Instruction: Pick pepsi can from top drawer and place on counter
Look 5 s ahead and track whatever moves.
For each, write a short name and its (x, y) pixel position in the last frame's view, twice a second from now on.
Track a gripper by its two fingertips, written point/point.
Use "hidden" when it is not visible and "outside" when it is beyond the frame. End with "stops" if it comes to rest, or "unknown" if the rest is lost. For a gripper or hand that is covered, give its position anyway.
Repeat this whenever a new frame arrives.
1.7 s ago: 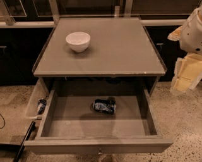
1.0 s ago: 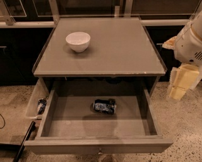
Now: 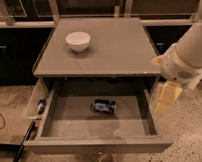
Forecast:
robot gripper: (151, 62)/(158, 115) (138, 77)/(143, 127) (130, 83)/(135, 131) (127, 85)/(130, 132) (126, 88)/(126, 131) (124, 89)/(122, 130) (123, 89)/(119, 128) (121, 90)/(116, 128) (117, 90)/(110, 126) (113, 90)/(105, 125) (109, 91)/(103, 123)

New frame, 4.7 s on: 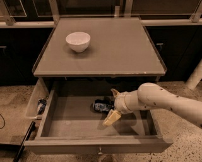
blue pepsi can: (104, 107) (104, 107) (104, 107) (104, 106) (105, 106) (106, 106) (110, 107) (114, 104) (124, 91) (130, 79) (130, 74)
robot gripper: (111, 90)/(104, 125) (108, 92)/(102, 121) (106, 95)/(101, 118) (104, 97)/(100, 114) (103, 98)/(100, 112) (105, 98)/(101, 111) (109, 98)/(105, 112) (113, 95)/(109, 110) (122, 83)/(120, 98) (129, 69)/(126, 86) (128, 64)/(126, 81)

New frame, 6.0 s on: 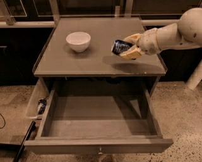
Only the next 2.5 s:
blue pepsi can: (124, 50) (122, 49) (119, 48) stops
robot gripper: (124, 40)/(120, 55) (121, 39)/(117, 54) (117, 39)/(114, 53) (118, 39)/(114, 53) stops

